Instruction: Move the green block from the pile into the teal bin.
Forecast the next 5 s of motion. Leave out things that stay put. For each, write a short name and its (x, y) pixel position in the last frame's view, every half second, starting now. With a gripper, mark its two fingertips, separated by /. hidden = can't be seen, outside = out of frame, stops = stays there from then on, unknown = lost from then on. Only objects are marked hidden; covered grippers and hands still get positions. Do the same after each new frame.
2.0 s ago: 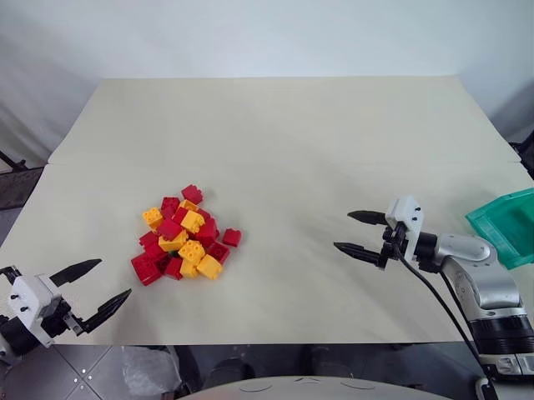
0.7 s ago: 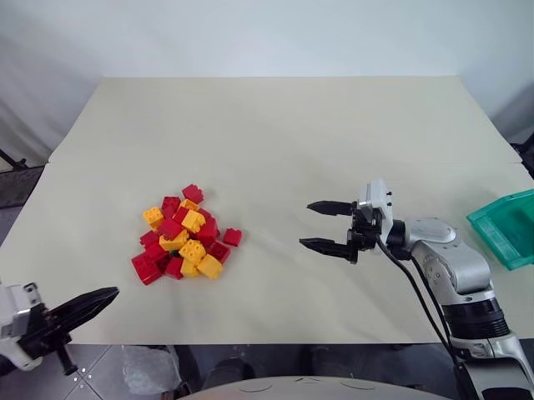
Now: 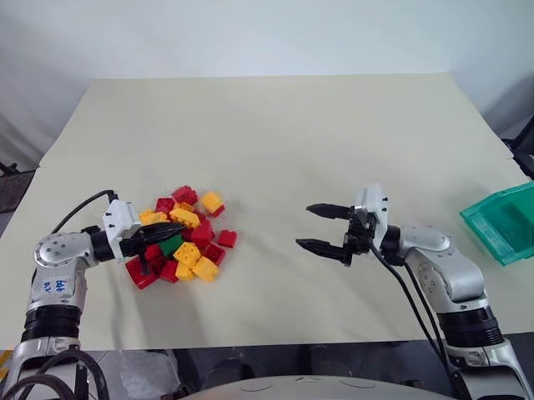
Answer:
green block: (171, 245) (175, 251) (178, 263) (178, 264) (178, 264) (177, 264) (178, 261) (193, 250) (269, 210) (316, 215) (317, 213)
square yellow block: (187, 254) (193, 253) (272, 271) (279, 266) (281, 264) (280, 264) (281, 264) (282, 264) (287, 262) stops
yellow and red block: (213, 204) (244, 185) (242, 186) (243, 185) (243, 185) (242, 185) (243, 185) (243, 185) hidden (252, 180) (255, 181)
long yellow block: (184, 217) (189, 212) (189, 212) (189, 212) (189, 212) (188, 212) (190, 212) (189, 212) hidden (197, 207) (201, 206)
small red block: (190, 198) (209, 182) (208, 183) (209, 182) (209, 182) (207, 182) (209, 182) (209, 181) (218, 178) stops
square red block: (169, 272) (173, 273) (182, 294) (182, 294) (182, 294) (181, 294) (182, 294) (183, 293) (189, 288) hidden hidden
left gripper: (184, 225)/(185, 227) (183, 233)/(184, 235) (175, 241)/(176, 243) (129, 260)/(139, 278) (120, 266)/(135, 300) (160, 243)/(173, 279) (176, 242)/(186, 273) (195, 239)/(204, 260) (272, 200)/(279, 221) (319, 205)/(324, 235) (325, 203)/(325, 239)
right gripper: (305, 208)/(295, 241) (304, 208)/(293, 241) (295, 207)/(289, 242) (297, 212)/(292, 248) (297, 215)/(292, 252) (296, 219)/(288, 255) (301, 218)/(291, 254) (316, 216)/(303, 249) (363, 208)/(344, 238) (377, 214)/(354, 242) (375, 212)/(352, 241)

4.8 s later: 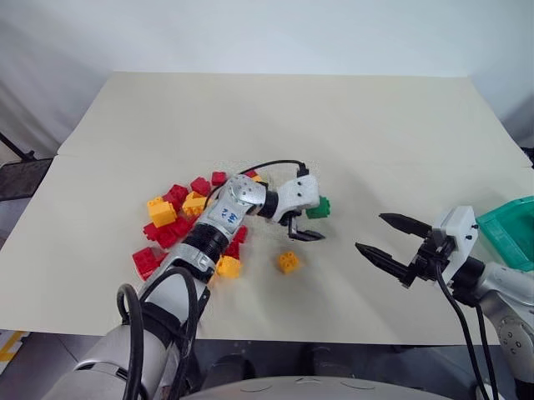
green block: (318, 208) (317, 221) (314, 223) (315, 223) (310, 223) (307, 222) (308, 221) (352, 202) (396, 184) hidden hidden
left gripper: (322, 201)/(325, 238) (328, 206)/(324, 242) (290, 186)/(293, 222) (178, 212)/(187, 249) (158, 224)/(166, 264) (180, 226)/(187, 267) (194, 226)/(202, 268) (238, 216)/(244, 258) (300, 198)/(305, 239) (335, 187)/(340, 229) (339, 179)/(349, 220)
right gripper: (379, 215)/(355, 243) (370, 207)/(348, 238) (374, 210)/(352, 239) (387, 209)/(368, 239) (389, 205)/(372, 236) (342, 202)/(328, 233) (308, 207)/(298, 232) (353, 194)/(337, 210) (399, 177)/(377, 188) outside outside

